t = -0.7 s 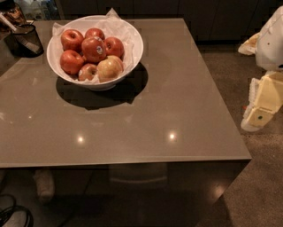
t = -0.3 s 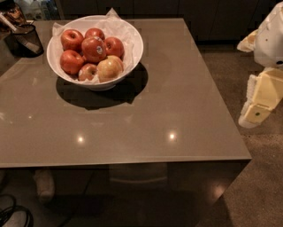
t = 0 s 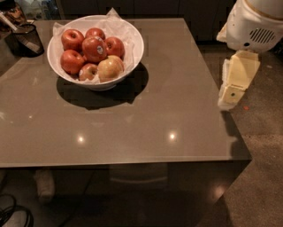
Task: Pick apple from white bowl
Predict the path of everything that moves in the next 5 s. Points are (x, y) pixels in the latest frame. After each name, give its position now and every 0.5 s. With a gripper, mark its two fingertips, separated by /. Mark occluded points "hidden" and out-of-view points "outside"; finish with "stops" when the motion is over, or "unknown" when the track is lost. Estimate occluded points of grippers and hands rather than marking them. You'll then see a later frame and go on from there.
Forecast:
robot gripper with yellow fingers: (224, 106)/(218, 38) (221, 104)/(216, 36) (208, 95)/(207, 31) (191, 82)/(195, 24) (173, 70)/(183, 17) (155, 57)/(166, 9) (142, 50)/(155, 5) (132, 45)/(145, 3) (118, 39)/(132, 1) (110, 37)/(123, 3) (103, 39)/(117, 8)

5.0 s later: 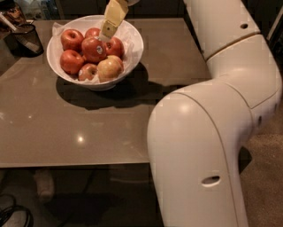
robot gripper with yellow fingers: (103, 39)/(117, 8) (97, 42)/(112, 12) (91, 44)/(107, 17) (87, 47)/(105, 23) (83, 48)/(103, 27) (79, 50)/(102, 32) (78, 51)/(103, 35) (79, 52)/(104, 37) (82, 53)/(105, 38) (87, 55)/(105, 41) (88, 55)/(104, 43)

